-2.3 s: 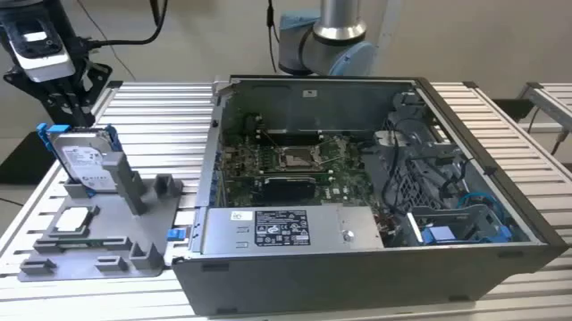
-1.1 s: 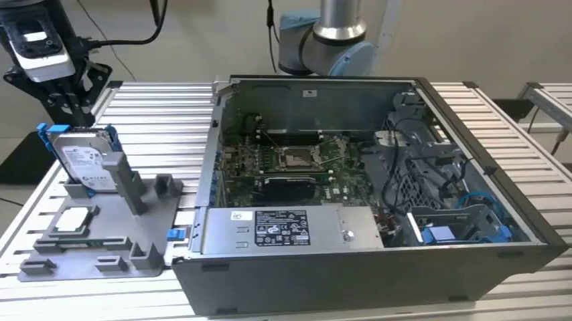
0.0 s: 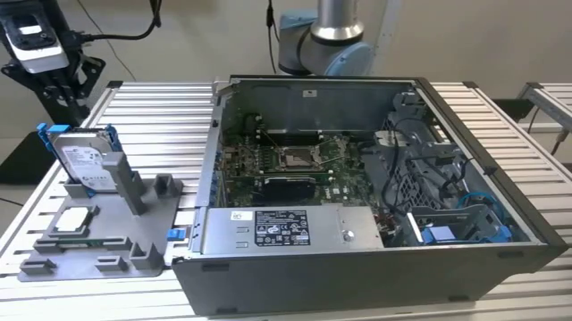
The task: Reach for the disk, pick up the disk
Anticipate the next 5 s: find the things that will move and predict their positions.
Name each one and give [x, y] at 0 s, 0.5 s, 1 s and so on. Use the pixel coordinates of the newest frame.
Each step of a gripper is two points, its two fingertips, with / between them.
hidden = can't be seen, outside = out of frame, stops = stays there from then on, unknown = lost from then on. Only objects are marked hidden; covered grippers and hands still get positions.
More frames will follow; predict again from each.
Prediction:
gripper: [92, 126]/[92, 126] [80, 127]/[80, 127] [74, 128]/[74, 128] [69, 130]/[69, 130] [66, 133]/[66, 133] stops

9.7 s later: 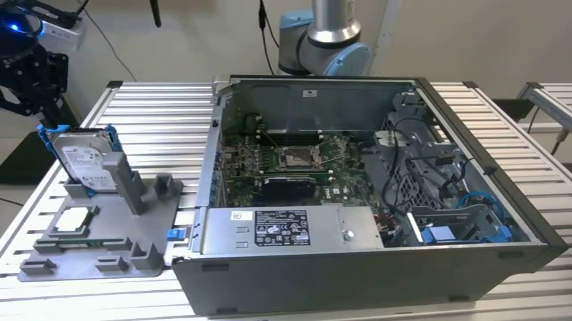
gripper: [65, 136]/[65, 136] [65, 136]/[65, 136] [65, 136]/[65, 136] [65, 135]/[65, 135] [66, 134]/[66, 134] [67, 134]/[67, 134] [77, 115]/[52, 149] [79, 119]/[55, 153] [80, 122]/[57, 157] [82, 126]/[59, 161] [85, 130]/[63, 164]

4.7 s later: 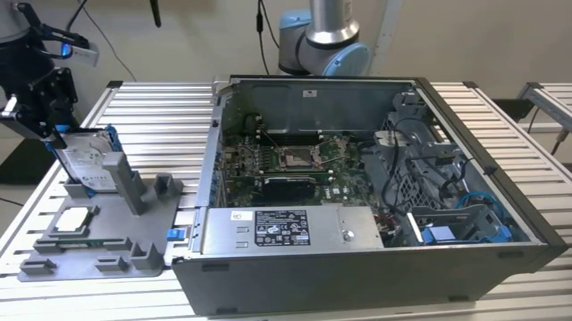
gripper: [83, 128]/[61, 162] [86, 131]/[64, 166] [88, 134]/[68, 169] [91, 137]/[71, 172] [92, 138]/[74, 173] [93, 140]/[74, 175] stops

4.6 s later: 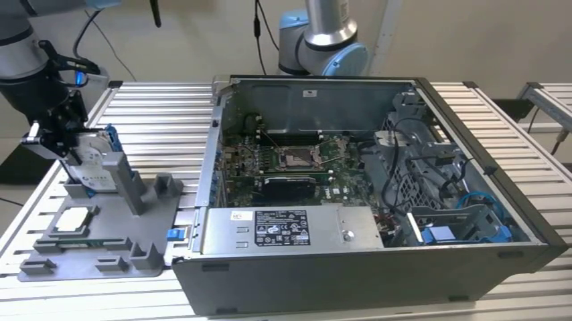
gripper: [94, 143]/[77, 178] [94, 143]/[77, 178] [94, 143]/[77, 178] [89, 165]/[89, 165] stops

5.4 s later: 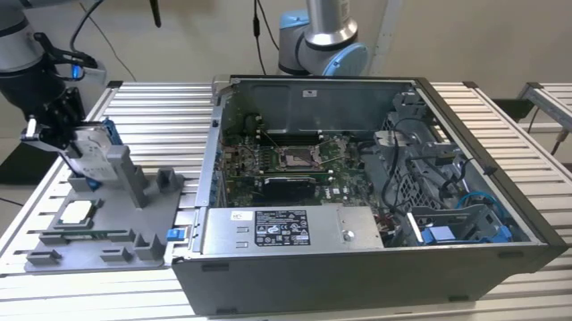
hard disk in blue caddy: [90, 152] [88, 149] [87, 146] [85, 143] [84, 139] [82, 135] [80, 132] [78, 128] [76, 123] [73, 117] [71, 112]
gripper: [87, 160]/[87, 160] [84, 156]/[84, 156] [82, 153]/[82, 153] [80, 149]/[80, 149] [78, 146]/[78, 146] [76, 143]/[76, 143] [74, 139]/[74, 139] [72, 136]/[72, 136] [69, 132]/[69, 132] [66, 126]/[66, 126] [62, 121]/[62, 121]

